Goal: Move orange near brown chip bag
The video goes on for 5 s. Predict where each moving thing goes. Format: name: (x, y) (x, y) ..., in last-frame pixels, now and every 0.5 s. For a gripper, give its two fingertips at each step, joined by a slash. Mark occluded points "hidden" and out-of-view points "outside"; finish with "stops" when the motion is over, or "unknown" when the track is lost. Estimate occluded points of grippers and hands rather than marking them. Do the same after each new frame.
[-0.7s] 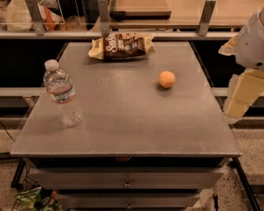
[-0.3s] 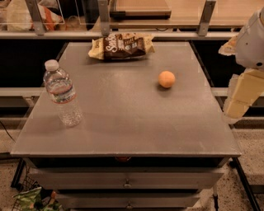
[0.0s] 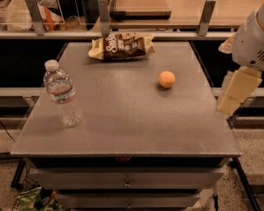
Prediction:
orange: (167, 79) (167, 79) (167, 79) (167, 79) (167, 79) (167, 79) (167, 79) (166, 79) (165, 77) (160, 69) (146, 57)
robot gripper: (220, 116)/(220, 49) (197, 103)/(211, 45) (179, 95)/(201, 45) (167, 90)/(192, 49) (160, 91)/(182, 55) (154, 92)/(175, 60) (153, 93)/(173, 63) (154, 92)/(170, 66) (156, 87)/(167, 69) (154, 77)/(161, 65) (140, 65)/(147, 53)

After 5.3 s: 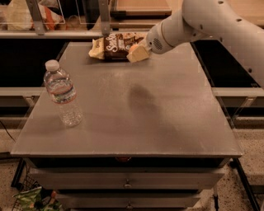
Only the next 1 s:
orange: (136, 52) (130, 52) (127, 53)
robot gripper: (130, 60)/(137, 48) (124, 59)/(131, 48) (121, 60)/(127, 49)

